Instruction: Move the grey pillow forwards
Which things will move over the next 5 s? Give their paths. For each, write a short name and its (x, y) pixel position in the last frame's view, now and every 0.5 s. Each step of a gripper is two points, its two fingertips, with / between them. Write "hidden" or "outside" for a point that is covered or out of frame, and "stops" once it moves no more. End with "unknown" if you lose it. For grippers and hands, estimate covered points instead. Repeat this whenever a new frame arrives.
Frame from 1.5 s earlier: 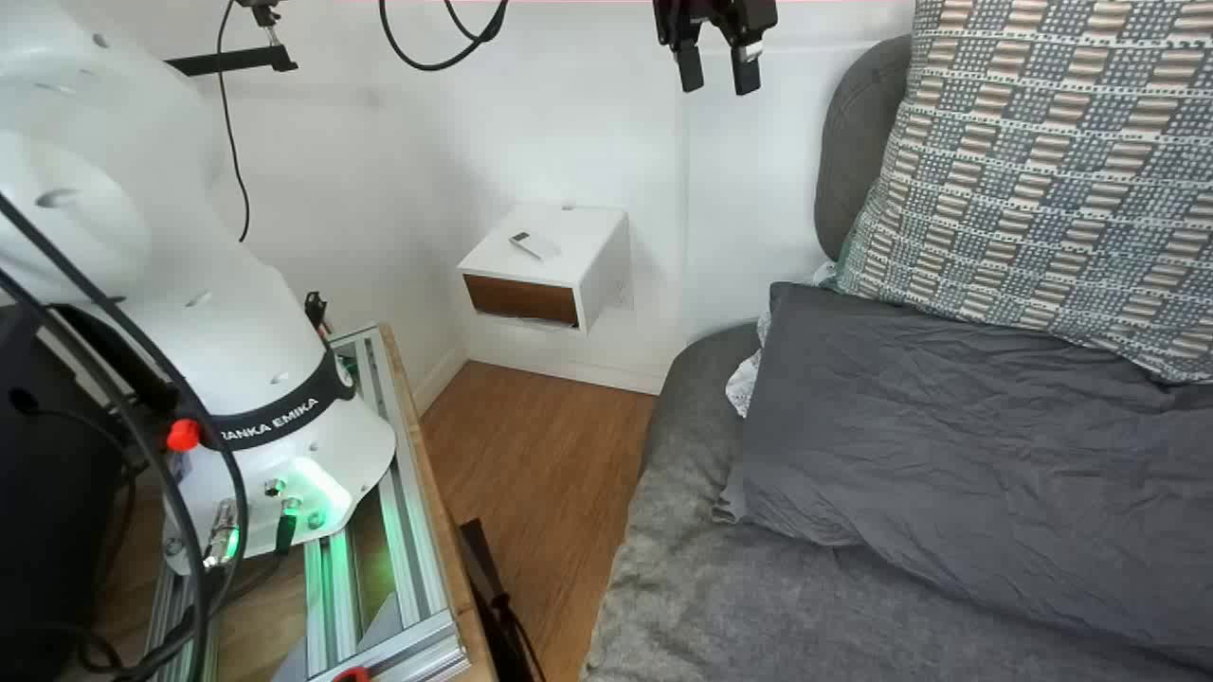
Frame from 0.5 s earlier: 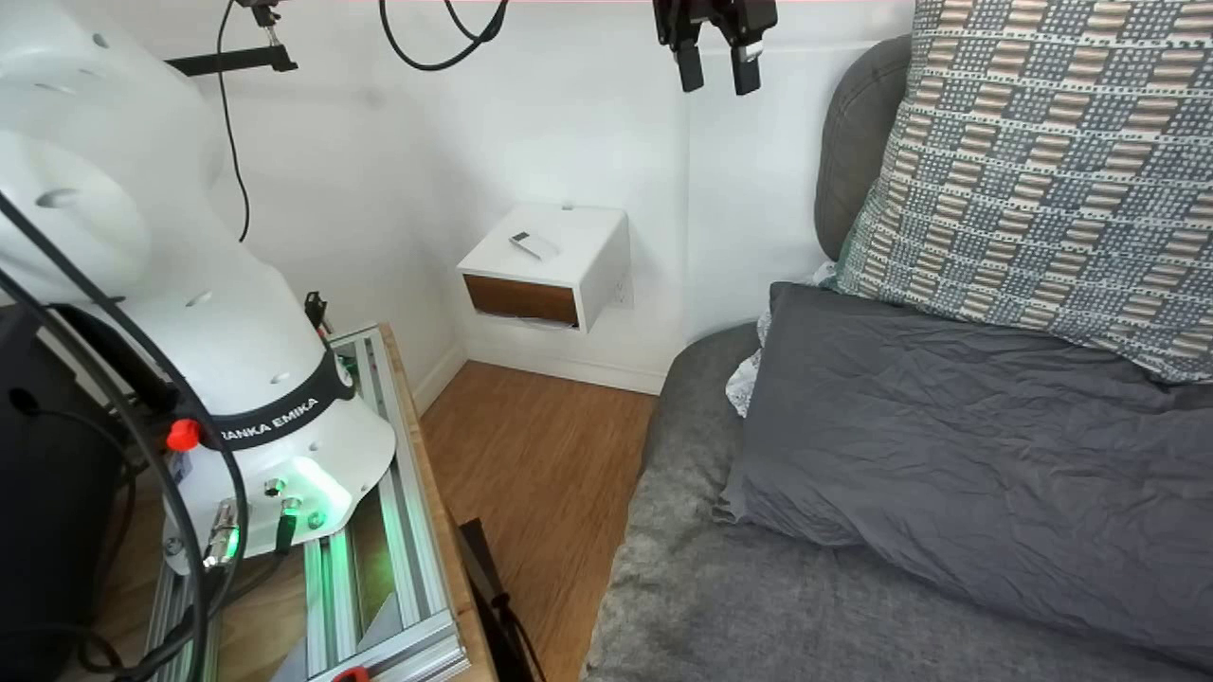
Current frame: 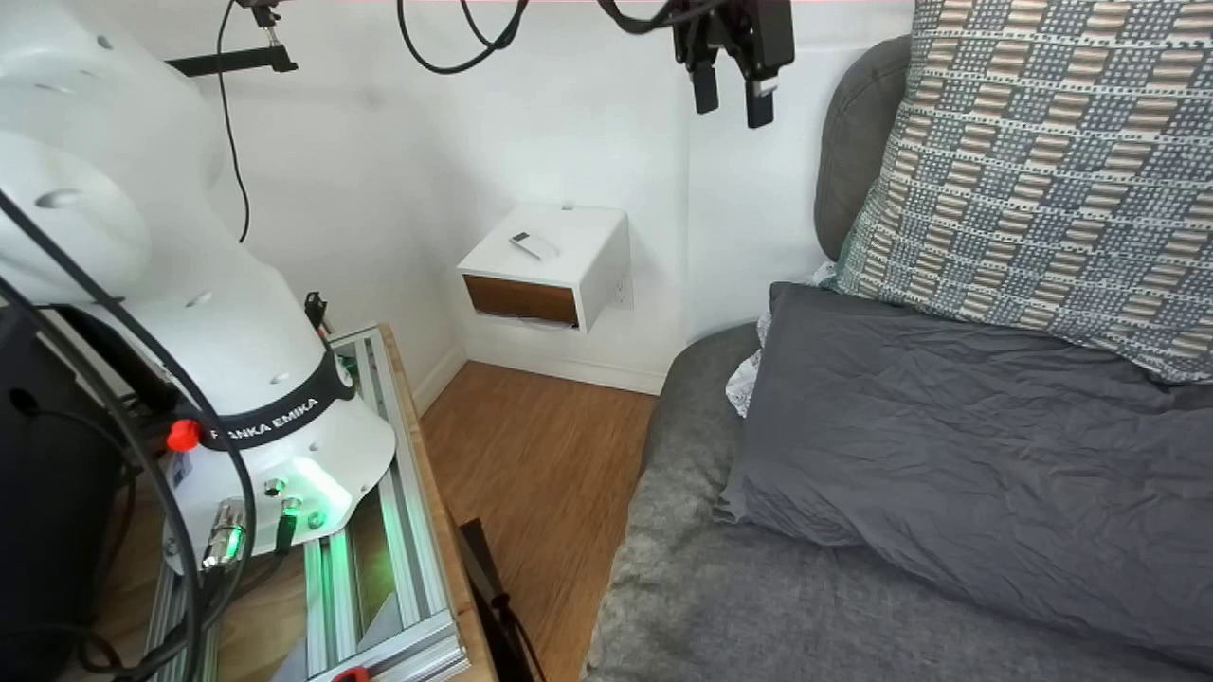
gripper: (763, 124)/(714, 112) (822, 254)/(779, 207) (802, 313)/(780, 251) (807, 337)/(786, 275) (826, 403)/(816, 335) (868, 465)/(863, 392) (892, 518)/(892, 446) (900, 531)/(899, 459) (899, 553)/(903, 481) (911, 571)/(917, 501) (918, 546)/(923, 502)

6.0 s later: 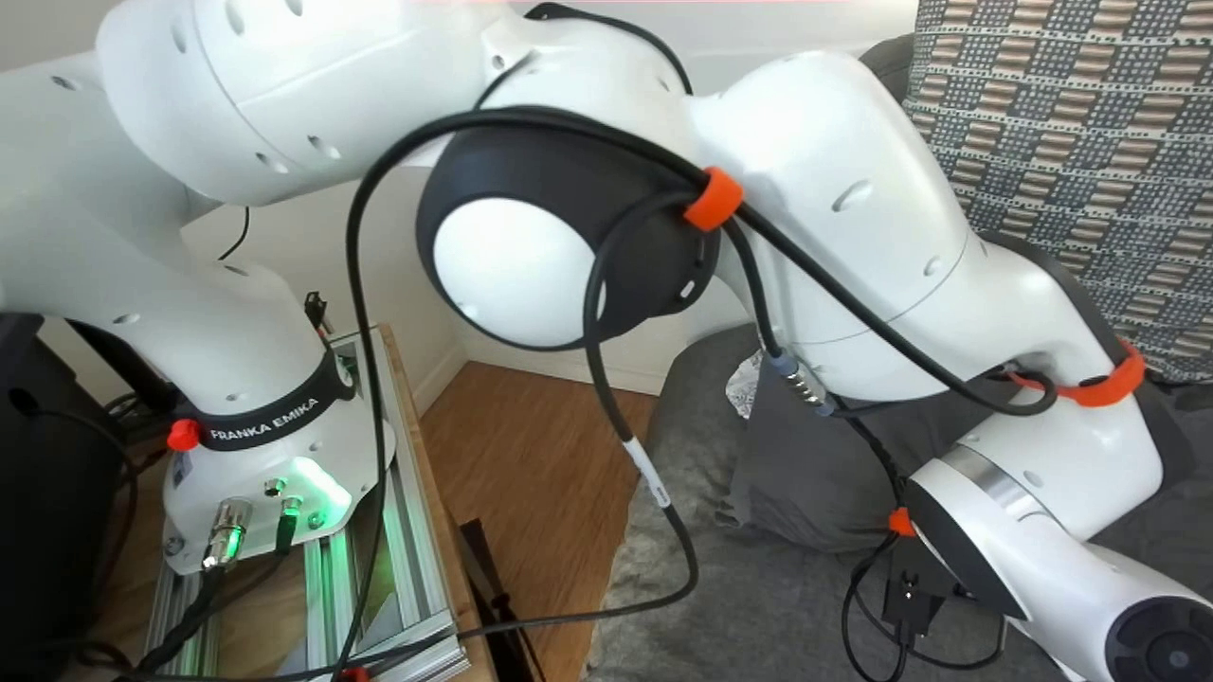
grey pillow: (997, 466) (1004, 482) (1006, 516) (1004, 549) hidden hidden hidden hidden (929, 625) stops
patterned cushion with cream back: (1059, 178) (1061, 186) (1054, 202) (1037, 246) (1011, 337) (985, 428) (970, 477) (961, 506) (951, 534) stops
gripper: (939, 528)/(939, 526) (957, 550)/(957, 548) (1013, 591)/(1013, 589) (1011, 622)/(1011, 619) (1023, 640)/(1023, 637) outside outside/(1014, 664) (976, 617)/(974, 523) (971, 563)/(950, 467) (938, 473)/(905, 399) (916, 462)/(876, 388)

